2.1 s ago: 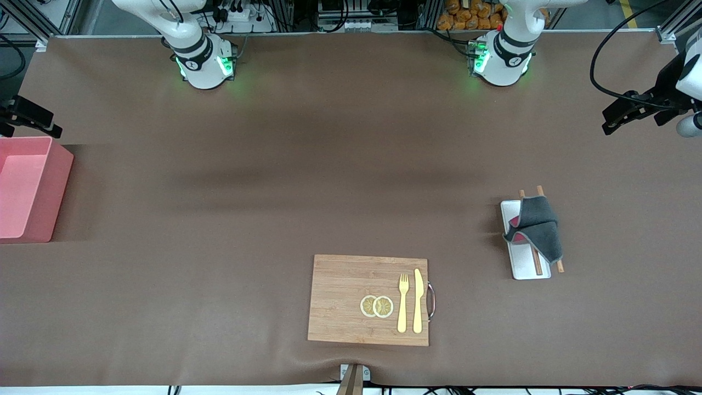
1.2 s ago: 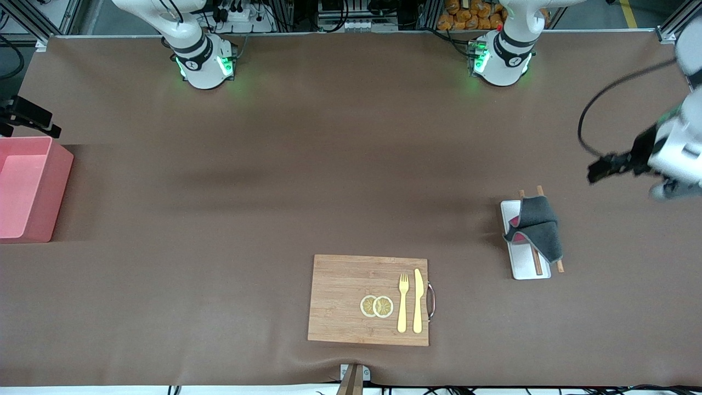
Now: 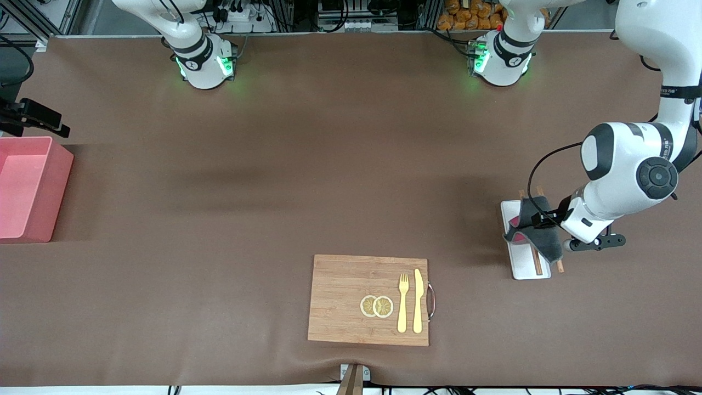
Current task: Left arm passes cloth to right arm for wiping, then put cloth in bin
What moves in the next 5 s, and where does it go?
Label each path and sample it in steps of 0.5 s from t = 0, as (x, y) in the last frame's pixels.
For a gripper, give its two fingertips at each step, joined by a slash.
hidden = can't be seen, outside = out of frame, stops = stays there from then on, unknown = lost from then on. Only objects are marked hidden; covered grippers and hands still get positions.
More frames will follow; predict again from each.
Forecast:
grey and pink cloth: (535, 226) (537, 227) (542, 231) (536, 226) (528, 218) (506, 210) (447, 202) (387, 202) (332, 196) (307, 193) (300, 192)
robot's left gripper: (536, 225)/(560, 222) (548, 223)/(553, 222) (552, 225)/(554, 224) (558, 218)/(560, 218) (536, 206)/(538, 206) (512, 200)/(514, 200) (452, 193)/(454, 193) (381, 193)/(383, 193) (320, 182)/(322, 182) (307, 182)/(308, 182) (297, 178)/(299, 177)
robot's right gripper: (24, 133)/(67, 133) (25, 133)/(68, 133) (29, 133)/(72, 133) (28, 130)/(71, 130) (51, 136)/(90, 133) (117, 177)/(149, 176) (192, 188)/(221, 195) (248, 206)/(271, 221) (281, 214)/(299, 235) (286, 192)/(304, 215) (293, 191)/(302, 202)

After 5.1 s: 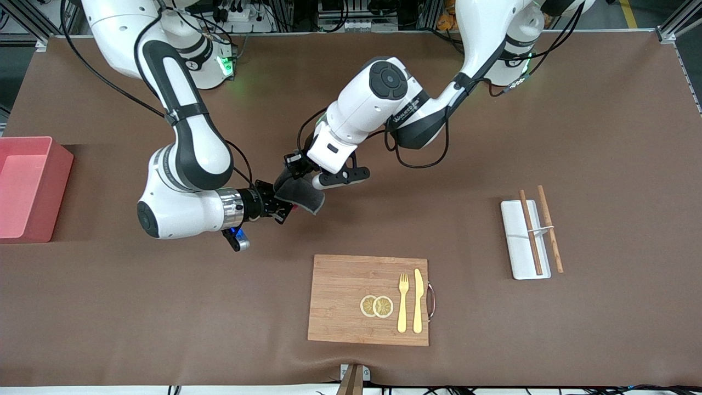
grey and pink cloth: (298, 192) (286, 200) (237, 201) (169, 197) (101, 193) (86, 197) (95, 203) (175, 222) (199, 214) (136, 185) (53, 169)
robot's left gripper: (294, 176)/(296, 176) (285, 178)/(299, 175) (330, 176)/(365, 165) (417, 169)/(455, 156) (508, 172)/(549, 163) (528, 169)/(570, 163) (568, 164)/(613, 160) (589, 153)/(636, 151) (589, 149)/(636, 147) (589, 146)/(636, 145) (586, 143)/(634, 142)
robot's right gripper: (295, 194)/(300, 199) (290, 199)/(290, 200) (245, 205)/(245, 205) (163, 212)/(164, 212) (83, 199)/(84, 199) (38, 189)/(39, 189) (84, 206)/(85, 206) (183, 228)/(183, 228) (203, 217)/(203, 217) (128, 188)/(129, 188) (35, 167)/(35, 167)

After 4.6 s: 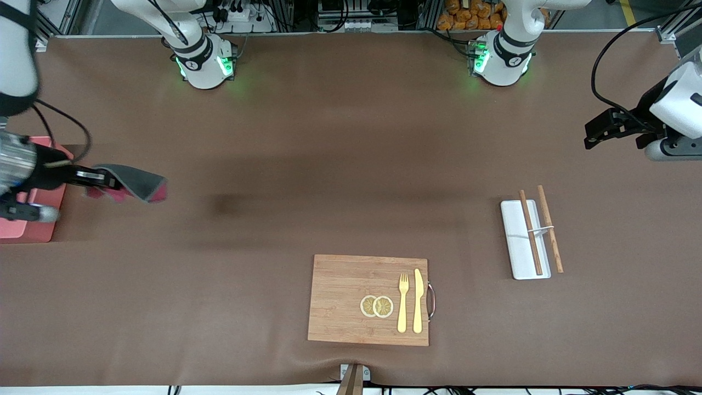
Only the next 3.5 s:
grey and pink cloth: (127, 183) (49, 168) (16, 156) (8, 165) (16, 178) stops
robot's right gripper: (119, 185)/(120, 185) (25, 163)/(26, 163) outside outside outside outside/(32, 197) (25, 163)/(66, 161) (36, 119)/(77, 123)

